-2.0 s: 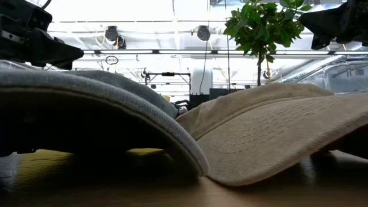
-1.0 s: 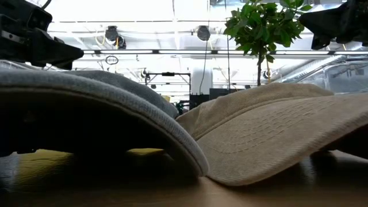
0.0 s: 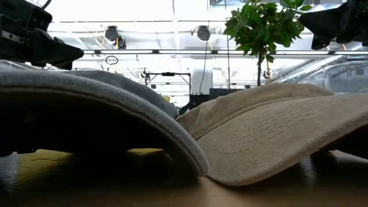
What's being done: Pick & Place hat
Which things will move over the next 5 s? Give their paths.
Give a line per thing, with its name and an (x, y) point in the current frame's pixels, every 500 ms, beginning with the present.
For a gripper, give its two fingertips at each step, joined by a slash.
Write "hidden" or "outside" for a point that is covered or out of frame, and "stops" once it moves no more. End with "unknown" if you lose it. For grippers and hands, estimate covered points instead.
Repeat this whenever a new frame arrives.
robot's left gripper: (83, 53)/(80, 52) (83, 53)/(80, 52) (83, 53)/(80, 52) (83, 53)/(80, 52) (83, 53)/(80, 52) (84, 51)/(81, 50) (85, 34)/(82, 32) (84, 22)/(82, 20) (90, 35)/(89, 32) (96, 38)/(95, 36) (95, 39)/(94, 37)
robot's right gripper: (304, 41)/(304, 41) (304, 41)/(304, 41) (304, 41)/(304, 41) (304, 41)/(304, 41) (304, 41)/(304, 41) (304, 41)/(304, 41) (304, 40)/(304, 40) (304, 39)/(304, 39) (304, 40)/(304, 40) (289, 18)/(286, 21) (238, 5)/(235, 6)

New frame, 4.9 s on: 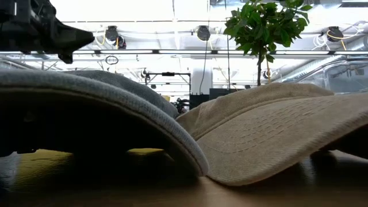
tan visor hat: (281, 129) (281, 129) (281, 129) (281, 129) (281, 129) (278, 128) (275, 128) (279, 106) (291, 51) (302, 18) (308, 18)
robot's left gripper: (95, 38)/(94, 36) (96, 37)/(94, 35) (96, 44)/(94, 42) (95, 45)/(94, 43) (95, 45)/(94, 43) (95, 45)/(94, 44) (95, 48)/(94, 46) (95, 50)/(93, 48) (95, 51)/(93, 49) stops
robot's right gripper: (248, 4)/(245, 6) (221, 11)/(212, 14) (241, 76)/(216, 76) (287, 78)/(248, 89) (294, 137)/(259, 135) (309, 134)/(269, 137) (309, 163)/(276, 162) (262, 110)/(260, 110) outside (334, 17)/(334, 17) (364, 62)/(364, 62)

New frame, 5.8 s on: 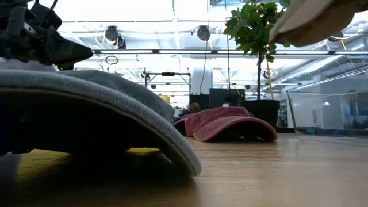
tan visor hat: (319, 18) (327, 43) (334, 67) (342, 91) (336, 98) (328, 96) (327, 104) (327, 106) (327, 108) stops
clear plastic bin: (331, 108) (332, 108) (332, 108) (332, 109) (330, 108) (319, 104) (318, 104) (319, 104) stops
robot's left gripper: (93, 53)/(91, 51) (93, 54)/(91, 52) (93, 54)/(92, 52) (93, 54)/(91, 52) (93, 57)/(91, 55) (93, 57)/(91, 55) (93, 57)/(91, 55) (93, 57)/(91, 55) (93, 57)/(91, 55) (93, 57)/(91, 55) (73, 55)/(69, 52)
robot's right gripper: outside outside (363, 51)/(363, 51) outside outside outside outside outside outside/(356, 42) outside (273, 13)/(272, 13)

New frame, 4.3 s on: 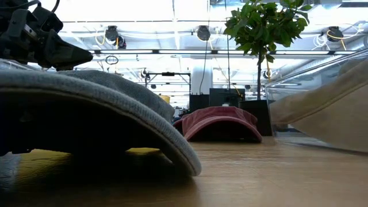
robot's left gripper: (93, 57)/(91, 55) (86, 57)/(83, 55) (71, 47)/(67, 44) (45, 28)/(39, 23) outside outside outside outside outside outside outside
robot's right gripper: outside (284, 12)/(284, 12) (274, 24)/(273, 24) (282, 17)/(282, 17) (282, 18)/(282, 18) (280, 10)/(280, 11) (280, 8)/(279, 8) (280, 9)/(280, 9) (280, 8)/(280, 8) (279, 5)/(279, 5) (277, 8)/(276, 8)

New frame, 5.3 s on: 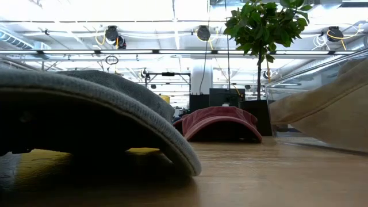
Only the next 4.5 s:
tan visor hat: (328, 109) (328, 109) (328, 109) (328, 111) (327, 114) (327, 118) stops
tan visor hat: hidden (251, 10) (295, 30) (329, 50) (329, 64) (330, 77) (330, 85) stops
robot's left gripper: outside outside outside outside (355, 38)/(357, 37) (360, 11)/outside outside (96, 6)/(96, 6) (118, 43)/(118, 43) (113, 51)/(113, 51)
robot's right gripper: outside outside outside outside outside outside outside outside (244, 9)/(244, 9) (235, 15)/(235, 15)

